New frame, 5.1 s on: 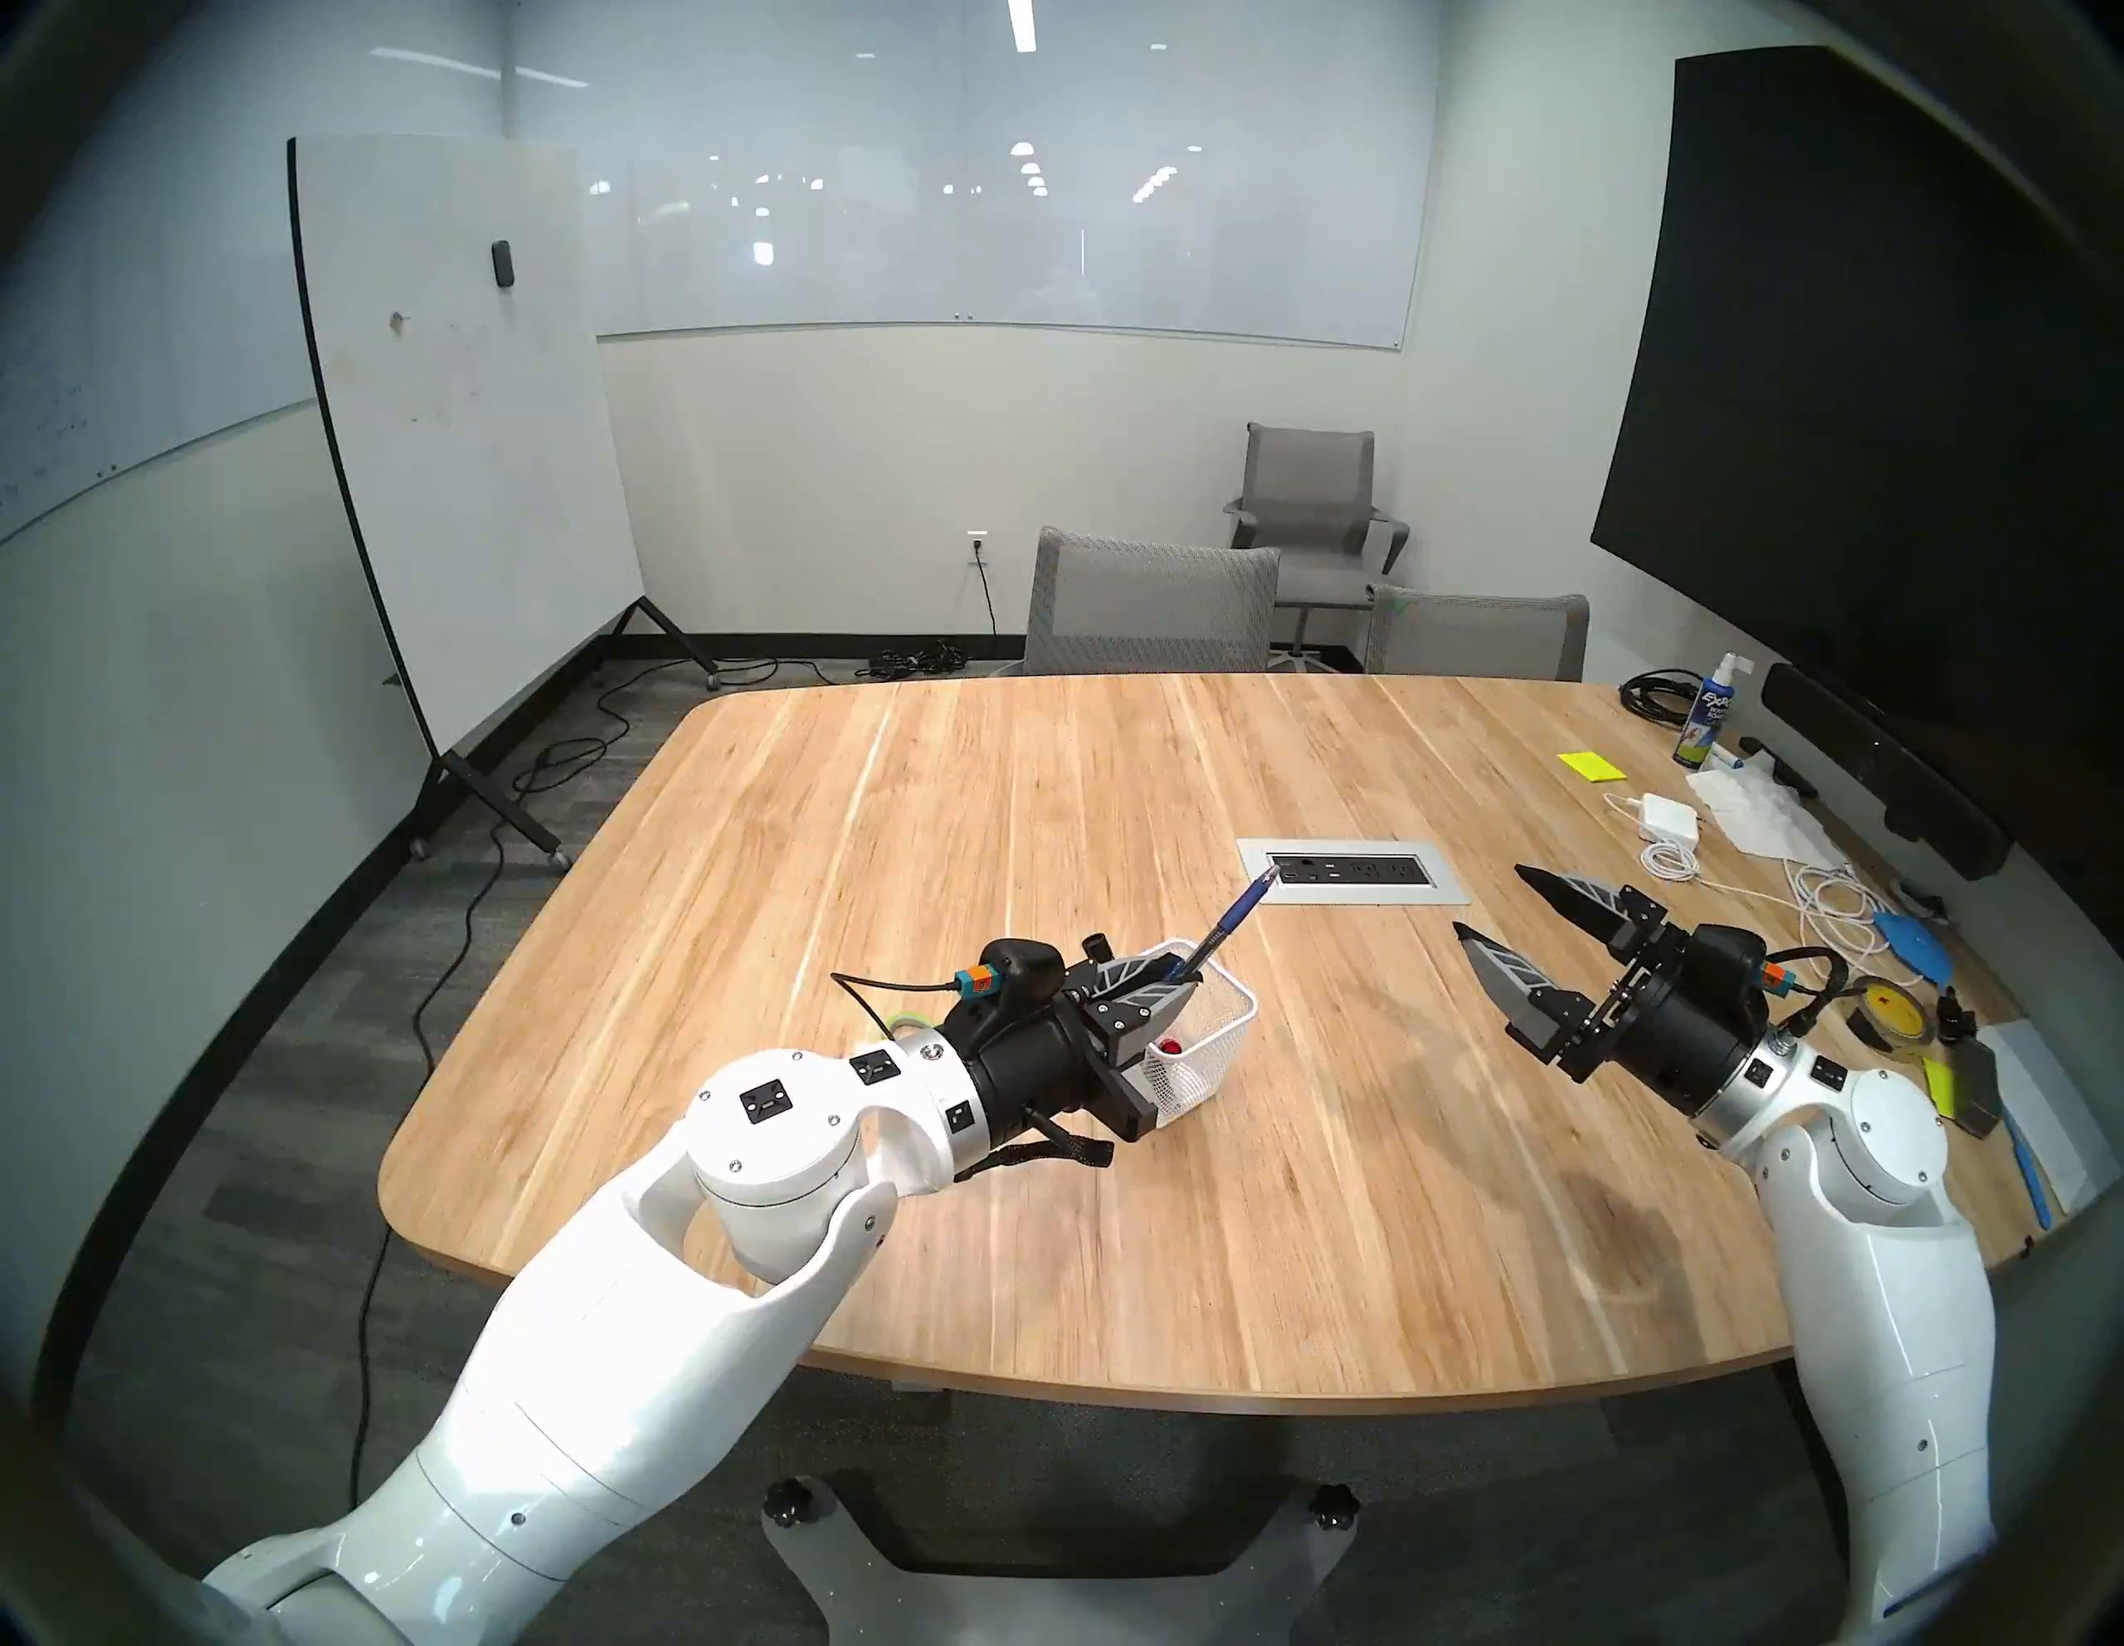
blue pen: (1211, 939) (1205, 932) (1219, 946) (1221, 945) (1219, 944) (1225, 950) (1234, 960) (1236, 976) (1227, 988) (1219, 979) (1206, 963)
robot's left gripper: (1183, 960)/(1196, 971) (1180, 954)/(1192, 964) (1201, 966)/(1214, 977) (1195, 962)/(1207, 973) (1192, 967)/(1205, 977) (1201, 970)/(1214, 981) (1204, 977)/(1216, 988) (1217, 999)/(1229, 1010) (1216, 1005)/(1227, 1015) (1208, 999)/(1219, 1009) (1187, 990)/(1199, 999)
robot's right gripper: (1517, 878)/(1459, 934) (1512, 872)/(1456, 934) (1508, 869)/(1452, 931) (1456, 880)/(1398, 936) (1411, 885)/(1352, 939) (1373, 879)/(1313, 930) (1333, 870)/(1272, 920) (1308, 834)/(1246, 884) (1280, 824)/(1216, 875) (1314, 815)/(1247, 859) (1442, 826)/(1376, 865)

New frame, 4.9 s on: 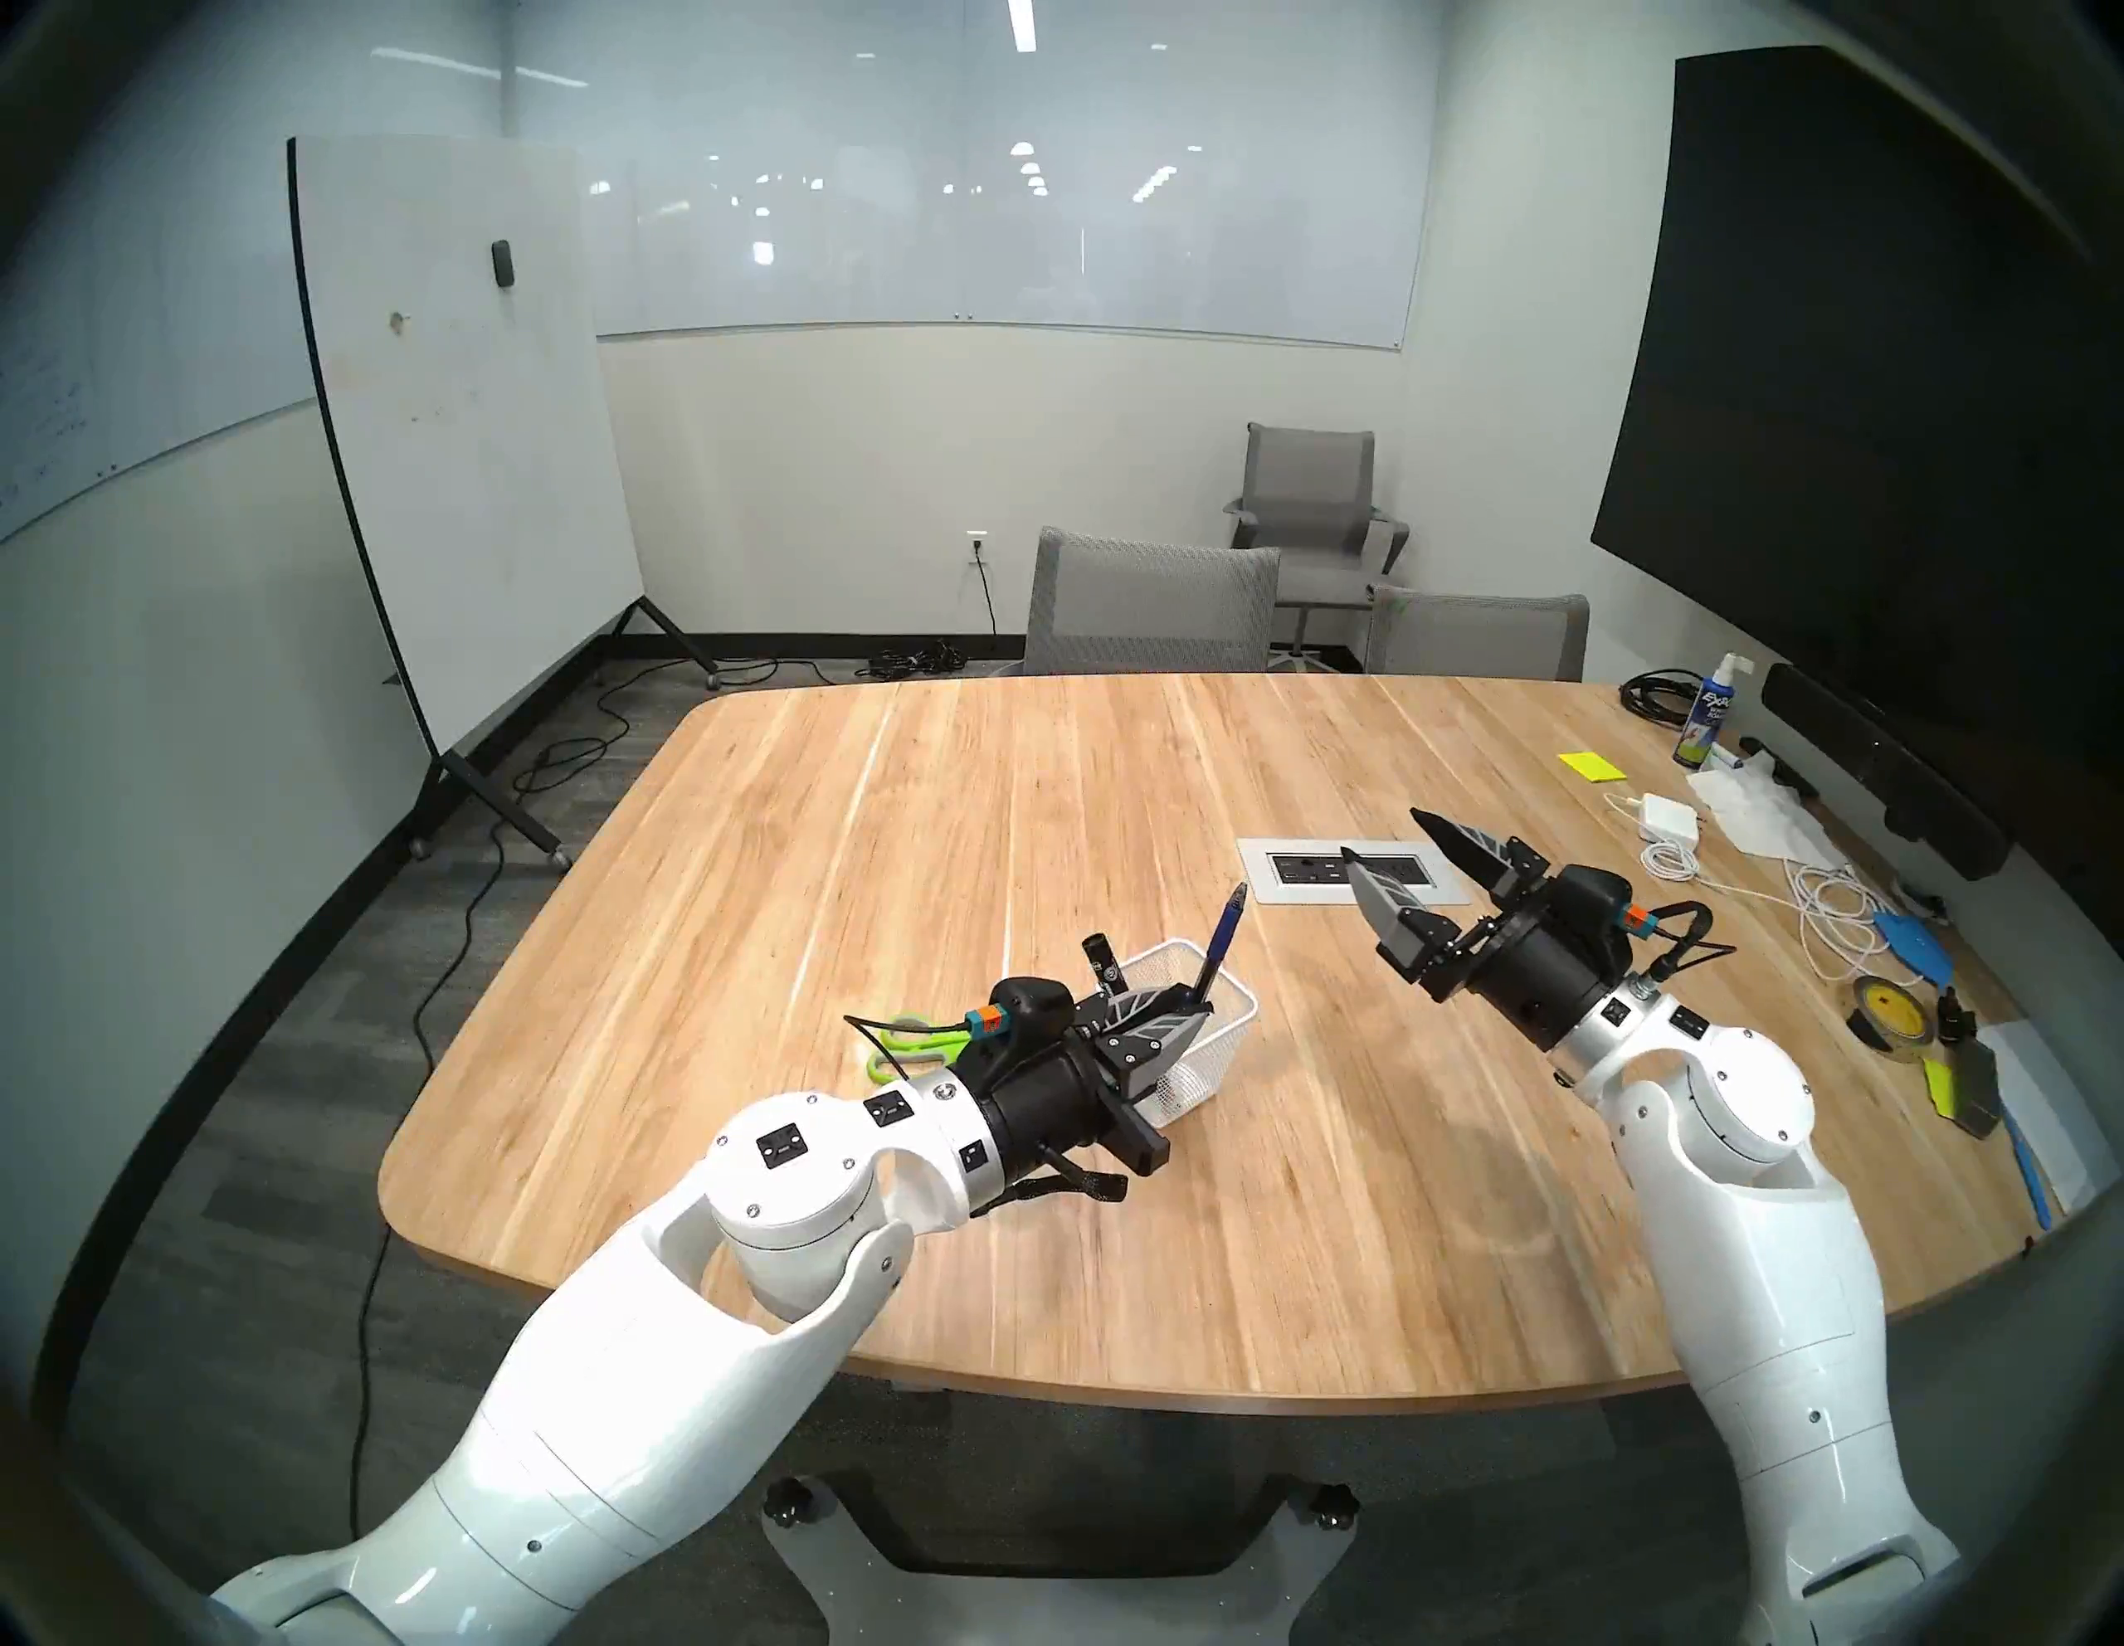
blue pen: (1208, 966) (1200, 953) (1188, 950) (1171, 965) (1152, 993) (1133, 1021) stops
robot's left gripper: (1192, 992)/(1204, 1001) (1181, 978)/(1193, 986) (1175, 969)/(1187, 976) (1164, 978)/(1176, 985) (1157, 991)/(1169, 996) (1111, 975)/(1198, 1014) (1081, 931)/(1173, 973) (980, 924)/(1076, 966) (841, 918)/(943, 966) (787, 914)/(886, 957) (812, 983)/(901, 1037)
robot's right gripper: (1424, 820)/(1357, 858) (1460, 867)/(1395, 915) (1468, 895)/(1404, 946) (1477, 894)/(1412, 946) (1476, 893)/(1412, 945) (1467, 892)/(1402, 944) (1433, 916)/(1368, 968) (1453, 921)/(1382, 966) stops

